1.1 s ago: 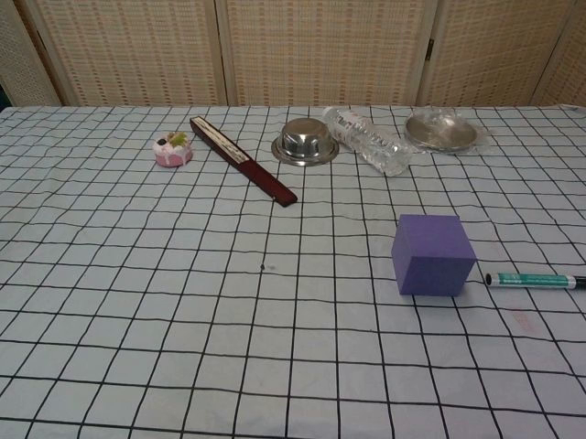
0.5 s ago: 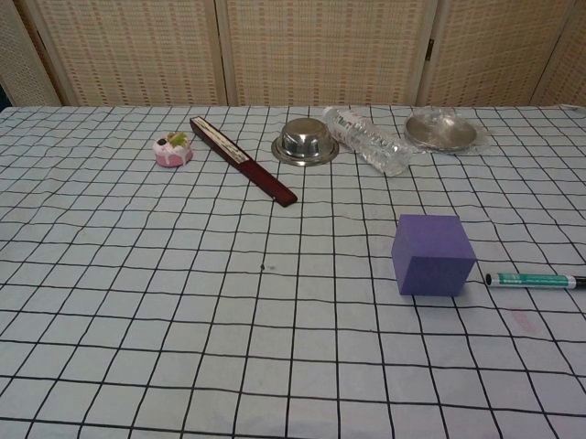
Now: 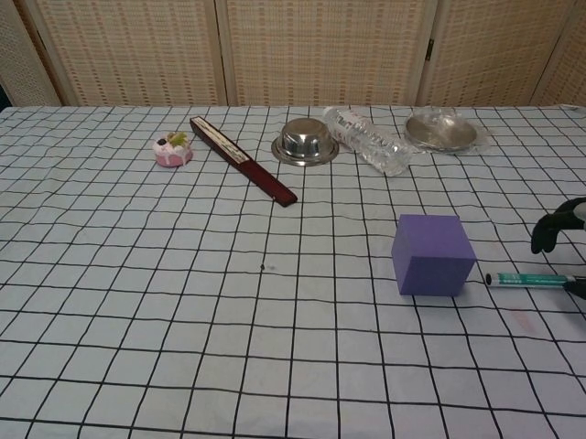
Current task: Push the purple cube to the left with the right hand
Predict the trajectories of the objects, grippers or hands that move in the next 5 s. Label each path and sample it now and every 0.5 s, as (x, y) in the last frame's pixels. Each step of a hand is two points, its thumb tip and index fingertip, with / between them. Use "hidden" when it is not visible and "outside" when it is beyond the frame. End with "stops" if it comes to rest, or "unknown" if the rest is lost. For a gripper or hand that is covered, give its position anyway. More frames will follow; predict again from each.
purple cube: (432, 254) (432, 254) (432, 254) (432, 254) (432, 254) (429, 255) (399, 257) (320, 260) (240, 257) (180, 251) (131, 254)
green and white marker: (543, 281) (547, 282) (554, 287) (561, 291) (573, 271) (549, 243) (486, 248) (404, 249) (319, 248) (253, 240) (203, 241)
right robot hand: (564, 286)/(536, 252) (540, 294)/(522, 268) (537, 301)/(526, 281) (538, 302)/(533, 286) (553, 280)/(549, 264) (527, 253)/(523, 237) (461, 260)/(457, 243) (384, 261)/(380, 245) (304, 260)/(301, 244) (242, 251)/(239, 235) (194, 252)/(190, 235)

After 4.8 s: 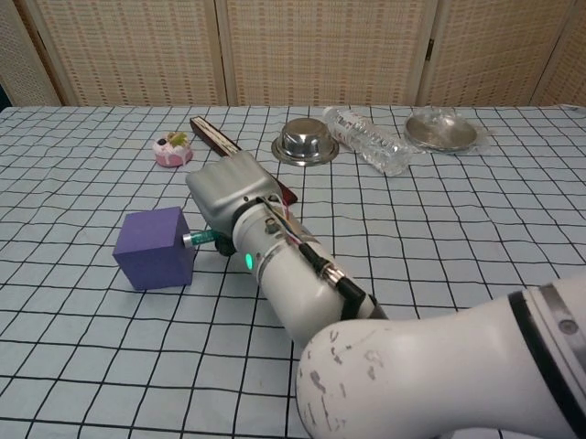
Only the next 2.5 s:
purple cube: (155, 249) (105, 259) (95, 261) (100, 262) stops
green and white marker: (226, 233) (176, 249) (197, 241) (380, 199) (505, 269) (509, 273)
right robot hand: (217, 244)/(213, 228) (168, 259)/(164, 242) (188, 251)/(184, 234) (361, 212)/(357, 195) (483, 277)/(463, 251) (558, 252)/(508, 155)

